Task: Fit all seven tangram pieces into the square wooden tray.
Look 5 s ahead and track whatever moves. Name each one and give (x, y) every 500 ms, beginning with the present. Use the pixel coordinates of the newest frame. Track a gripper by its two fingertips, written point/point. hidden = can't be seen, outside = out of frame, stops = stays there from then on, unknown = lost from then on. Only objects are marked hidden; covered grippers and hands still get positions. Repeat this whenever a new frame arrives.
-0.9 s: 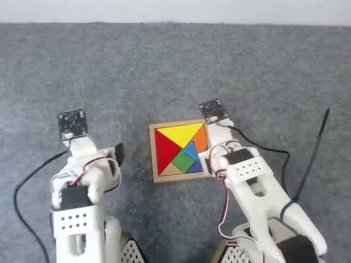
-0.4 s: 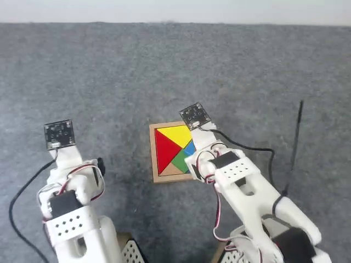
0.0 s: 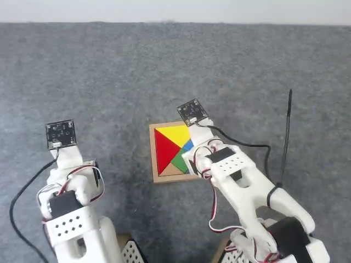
left gripper: (82, 164)/(95, 161) (82, 164)/(95, 161) (82, 164)/(95, 161) (82, 164)/(95, 161) (84, 161)/(94, 159) (90, 159)/(96, 160) (106, 170)/(111, 171) (108, 175)/(113, 176) stops
right gripper: (193, 154)/(199, 151) (196, 155)/(202, 152) (191, 152)/(197, 148) (194, 154)/(200, 150) (203, 149)/(211, 146) (219, 150)/(228, 147) (243, 174)/(249, 171) (258, 192)/(264, 190) (223, 201)/(226, 196) (225, 199)/(229, 195) (225, 199)/(229, 195)

